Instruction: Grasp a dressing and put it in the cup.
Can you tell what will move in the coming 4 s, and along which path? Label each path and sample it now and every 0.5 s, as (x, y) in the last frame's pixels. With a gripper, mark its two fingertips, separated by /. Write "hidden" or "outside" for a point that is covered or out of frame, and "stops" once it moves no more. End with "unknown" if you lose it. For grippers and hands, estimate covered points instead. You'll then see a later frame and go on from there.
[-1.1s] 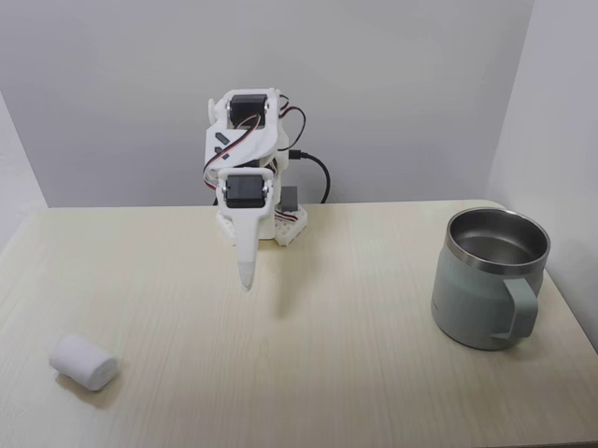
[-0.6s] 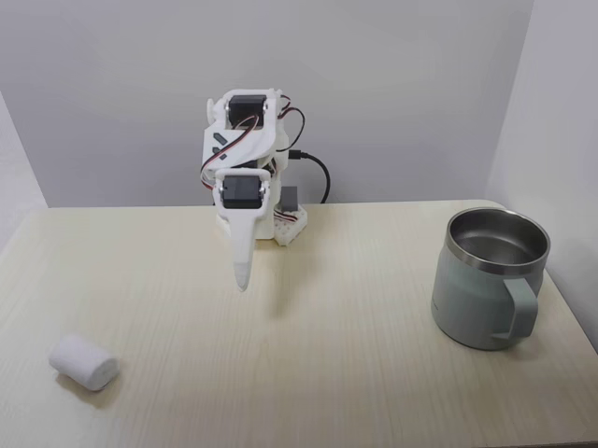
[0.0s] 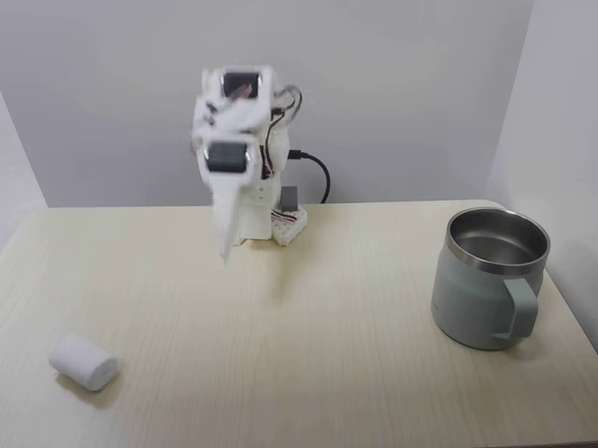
white gauze roll: (83, 362) (83, 362) (83, 362) (86, 350) (116, 288) (222, 162) (391, 125) (475, 174) (482, 210)
white robot gripper: (225, 265)/(226, 259) (94, 306)/(133, 283) (69, 378)/(113, 339) (73, 374)/(103, 341) (102, 302)/(125, 283) (217, 178)/(223, 164) (407, 130)/(380, 127) (499, 176)/(463, 175) (500, 215)/(467, 208)

